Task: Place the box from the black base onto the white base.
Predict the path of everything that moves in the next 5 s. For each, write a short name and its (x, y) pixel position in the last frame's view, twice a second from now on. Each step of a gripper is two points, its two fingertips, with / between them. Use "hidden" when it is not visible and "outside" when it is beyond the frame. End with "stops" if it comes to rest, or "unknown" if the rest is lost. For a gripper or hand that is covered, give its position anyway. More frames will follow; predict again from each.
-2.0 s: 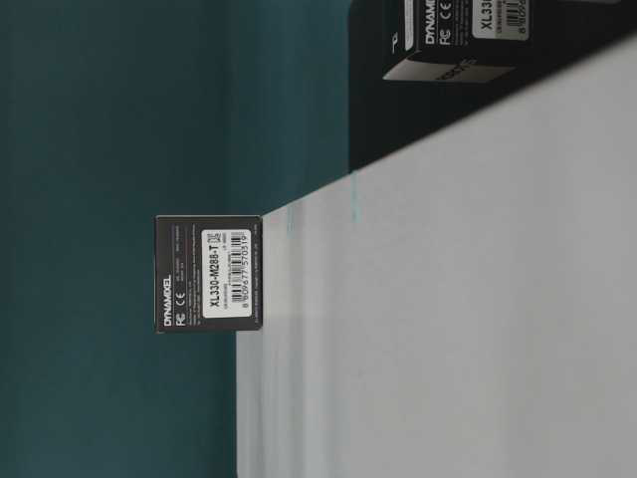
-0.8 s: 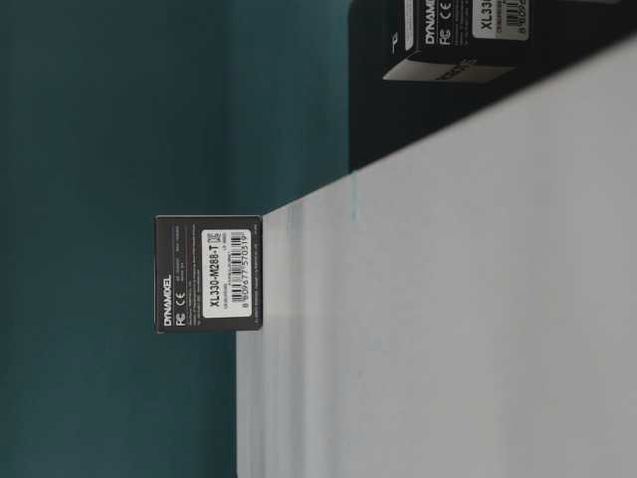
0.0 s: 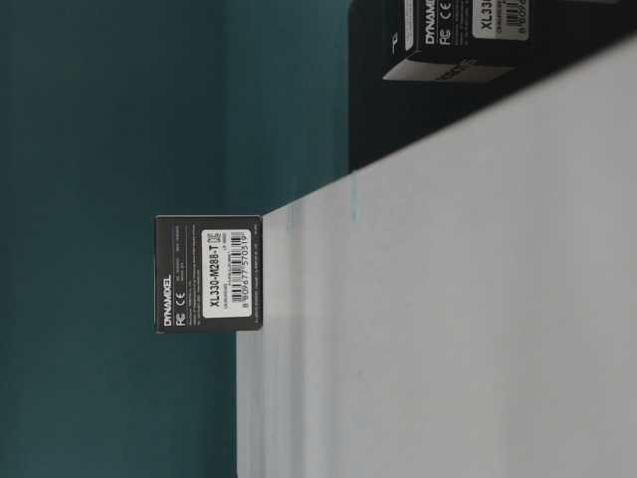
black Dynamixel box: (457, 14) (457, 14) (455, 16) (453, 17) (451, 19) (262, 23) (124, 135) (148, 246) (185, 291) (205, 288) (211, 287)
black robot gripper: outside (129, 0)/(135, 38) outside outside outside outside (117, 155)/(131, 171) (174, 237)/(177, 239) (214, 284)/(210, 279) (233, 282)/(226, 277) (213, 285)/(212, 267)

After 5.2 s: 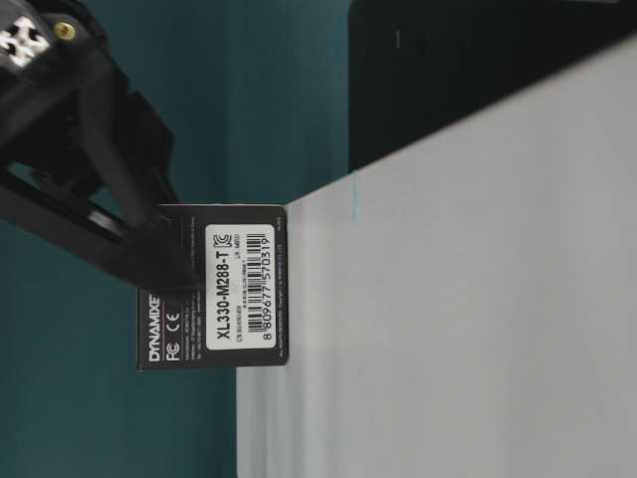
black robot gripper: (199, 287)/(202, 261) (35, 165)/(68, 170) (5, 21)/(48, 42) outside outside outside outside outside outside outside outside

